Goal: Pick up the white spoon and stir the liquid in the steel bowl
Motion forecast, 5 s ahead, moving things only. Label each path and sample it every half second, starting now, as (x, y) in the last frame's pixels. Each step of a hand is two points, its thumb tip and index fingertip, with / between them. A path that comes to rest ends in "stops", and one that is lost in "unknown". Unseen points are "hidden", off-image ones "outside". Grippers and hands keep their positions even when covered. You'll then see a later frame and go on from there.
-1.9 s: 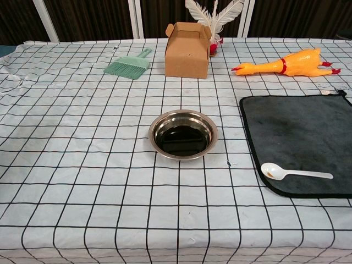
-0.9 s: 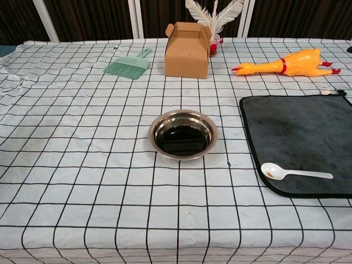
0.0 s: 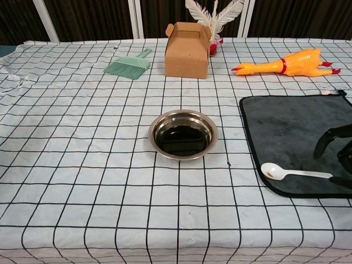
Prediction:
white plastic spoon: (289, 173) (289, 173) (289, 173) (289, 173) (289, 173) (288, 171) (286, 166) (290, 156) (311, 93) (283, 36) (250, 31)
five-fingered robot hand: (331, 179)/(316, 157) (322, 180)/(313, 163) (323, 178)/(319, 167) (321, 179)/(319, 169) (321, 178)/(320, 170) (321, 178)/(320, 170) (318, 175)/(318, 167) (324, 164)/(323, 155) (351, 95)/(351, 84) (319, 27)/(314, 24) (282, 10)/(276, 3)

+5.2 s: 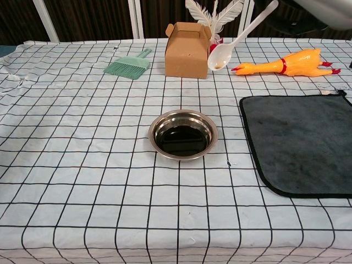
white plastic spoon: (235, 42) (211, 68) (197, 93) (188, 110) (188, 119) (188, 123) (190, 121) (197, 118) (208, 121) (210, 131) (197, 133)
five-fingered robot hand: (267, 16)/(261, 5) (238, 44)/(232, 36) (221, 71)/(215, 63) (211, 91)/(204, 83) (209, 102)/(202, 95) (206, 108)/(199, 101) (207, 107)/(201, 101) (215, 104)/(209, 97) (228, 105)/(221, 98) (231, 115)/(224, 109) (217, 116)/(211, 110)

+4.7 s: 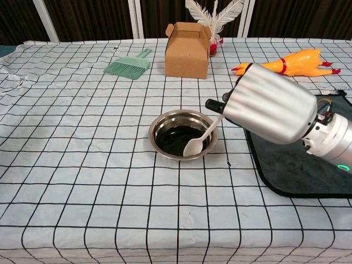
white plastic spoon: (205, 135) (191, 132) (186, 129) (191, 121) (200, 120) (207, 129) (197, 136) (184, 132) (187, 122) (196, 119) (191, 124)
five-fingered robot hand: (226, 118)/(219, 112) (212, 116)/(205, 109) (205, 114)/(199, 107) (210, 108)/(203, 101) (220, 107)/(213, 101) (227, 115)/(220, 109) (218, 123)/(212, 117) (203, 121)/(197, 115) (206, 111)/(199, 105) (216, 110)/(209, 103) (211, 116)/(204, 109)

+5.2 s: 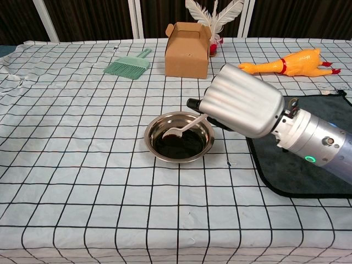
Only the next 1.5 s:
white plastic spoon: (187, 127) (188, 129) (187, 134) (187, 134)
five-fingered robot hand: (208, 118)/(200, 111) (206, 114)/(179, 96) (227, 94)/(194, 61) (334, 62)/(338, 21)

